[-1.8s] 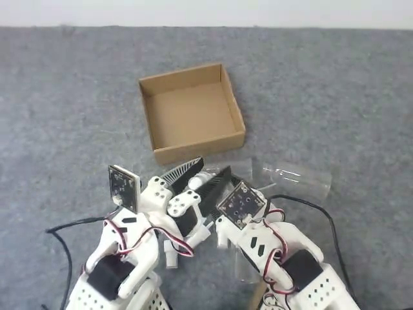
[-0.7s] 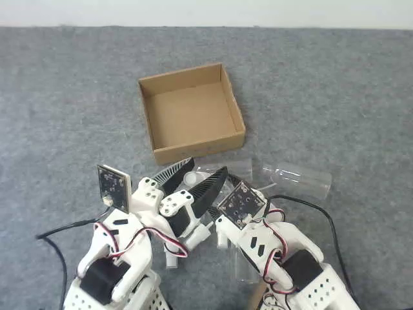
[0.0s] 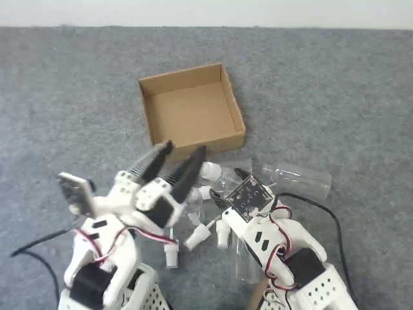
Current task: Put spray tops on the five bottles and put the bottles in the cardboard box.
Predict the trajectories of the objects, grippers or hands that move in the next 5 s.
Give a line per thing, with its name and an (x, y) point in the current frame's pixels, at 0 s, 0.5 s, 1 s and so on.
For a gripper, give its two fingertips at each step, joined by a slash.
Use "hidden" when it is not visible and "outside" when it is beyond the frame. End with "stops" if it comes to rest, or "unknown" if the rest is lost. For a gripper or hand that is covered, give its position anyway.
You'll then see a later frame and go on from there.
clear bottle with spray top: (227, 182) (226, 180) (223, 179) (221, 178) (222, 179) (222, 179) (220, 178) (213, 181) stops
left gripper: (170, 141)/(205, 147) (179, 142)/(213, 149) (186, 142)/(220, 150) (190, 142)/(225, 153) (193, 145)/(228, 156) (186, 143)/(221, 154) (139, 128)/(173, 125) (147, 125)/(182, 125) (160, 127)/(196, 131) (153, 125)/(188, 127) (165, 130)/(200, 136)
right gripper: (210, 189)/(235, 169) (209, 185)/(236, 165) (207, 184)/(234, 163) (205, 186)/(231, 165) (206, 186)/(232, 165) (205, 186)/(232, 164) (204, 183)/(231, 162) (196, 187)/(222, 165) stops

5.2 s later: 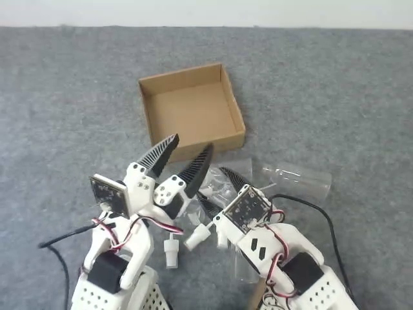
clear bottle with spray top: (212, 182) (213, 181) (215, 180) (218, 179) (227, 175) (233, 170) (231, 161) (229, 152) (221, 133) (208, 106) (215, 100)
left gripper: (177, 134)/(212, 143) (167, 133)/(203, 140) (158, 132)/(194, 137) (146, 134)/(180, 137) (125, 144)/(142, 145) (109, 152)/(113, 152) (110, 156)/(114, 155) (111, 159)/(116, 158) stops
right gripper: (195, 190)/(219, 167) (197, 188)/(221, 165) (199, 186)/(224, 164) (202, 184)/(227, 161) (211, 178)/(237, 158) (217, 172)/(244, 153) (214, 163)/(243, 142) (210, 154)/(241, 132) (205, 136)/(233, 117) (197, 113)/(222, 99) (207, 112)/(231, 100)

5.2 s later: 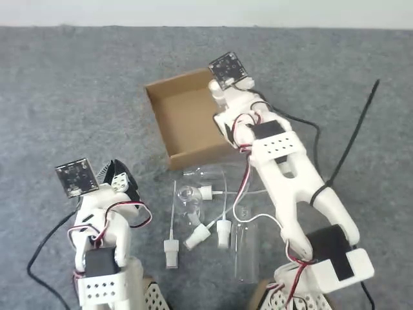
clear bottle with spray top: (223, 103) (234, 108) (202, 107) (186, 89) (181, 85) (184, 87) (186, 89) stops
cardboard box: (201, 116) (217, 123) stops
right gripper: (215, 118)/(240, 106) (225, 125)/(250, 113) (192, 117)/(219, 106) (179, 105)/(203, 92) (174, 103)/(199, 92) (174, 105)/(202, 93) (175, 108)/(205, 94) (175, 110)/(208, 96) (179, 116)/(211, 101) (183, 138)/(214, 121) (181, 170)/(211, 150)

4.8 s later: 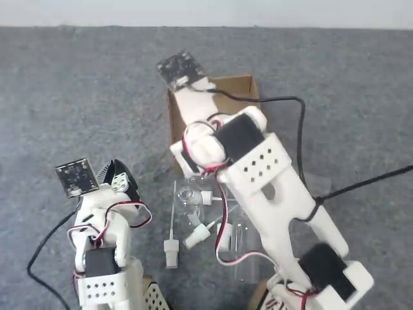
clear plastic bottle: (190, 205) hidden hidden hidden hidden hidden (223, 179) (258, 160) (286, 145) (290, 142) (290, 142)
left gripper: (112, 160)/(116, 160) (112, 160)/(116, 160) (112, 160)/(116, 160) (112, 160)/(116, 160) (112, 160)/(116, 160) (112, 160)/(116, 160) (112, 160)/(116, 160) (116, 169)/(120, 169) (131, 179)/(135, 181) (151, 189)/(156, 193) (154, 199)/(163, 204)
right gripper: (183, 157)/(213, 139) (179, 193)/(208, 171) (181, 209)/(208, 185) (184, 218)/(210, 195) (192, 207)/(218, 186) (200, 196)/(226, 177) (208, 185)/(235, 168) (243, 163)/(272, 152) (270, 146)/(301, 141) (276, 142)/(307, 139) (276, 142)/(307, 139)

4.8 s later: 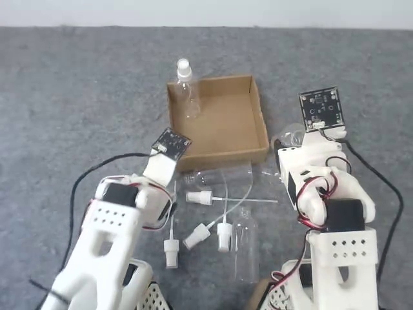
white spray top: (172, 239) (167, 239) (149, 244) (142, 248) (141, 248) (141, 248) (141, 248) (144, 247) (155, 232) (157, 221) (154, 213)
white spray top with curved tube: (208, 227) (208, 227) (208, 227) (208, 227) (208, 227) (208, 227) (208, 227) (208, 227) (214, 218) (216, 215) (216, 215)
left gripper: (157, 199)/(165, 204) (149, 200)/(160, 204) (114, 201)/(128, 206) (84, 199)/(96, 206) (85, 199)/(96, 214) (104, 211)/(110, 230) (124, 226)/(126, 247) (134, 236)/(134, 255) (143, 222)/(148, 241) (147, 212)/(155, 230) (148, 203)/(157, 222)

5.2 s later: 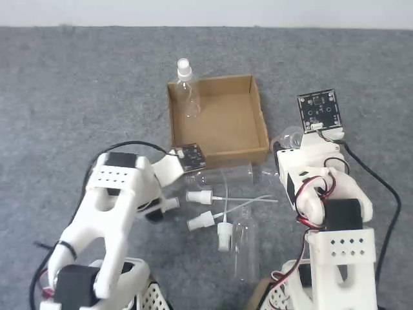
clear plastic bottle: (289, 145) (289, 145) (289, 145) (289, 145) (289, 145) (288, 145) (285, 146) (277, 150) (264, 157) (243, 172) (225, 183)
white spray top: (152, 209) (154, 207) (157, 207) (158, 202) (157, 196) (156, 193) (155, 194) (156, 191) (156, 188) (157, 182) (156, 178)
left gripper: (148, 200)/(157, 218) (156, 196)/(164, 214) (161, 199)/(169, 216) (164, 198)/(171, 213) (163, 192)/(170, 203) (164, 179)/(173, 186) (159, 172)/(172, 178) (157, 168)/(171, 171) (155, 163)/(169, 165) (153, 156)/(168, 157) (148, 153)/(165, 153)
right gripper: (275, 145)/(306, 141) (275, 145)/(306, 141) (275, 145)/(306, 141) (275, 145)/(306, 141) (275, 145)/(306, 141) (274, 145)/(305, 141) (270, 146)/(301, 141) (261, 151)/(292, 145) (249, 160)/(278, 150) (229, 178)/(255, 163) (211, 188)/(236, 170)

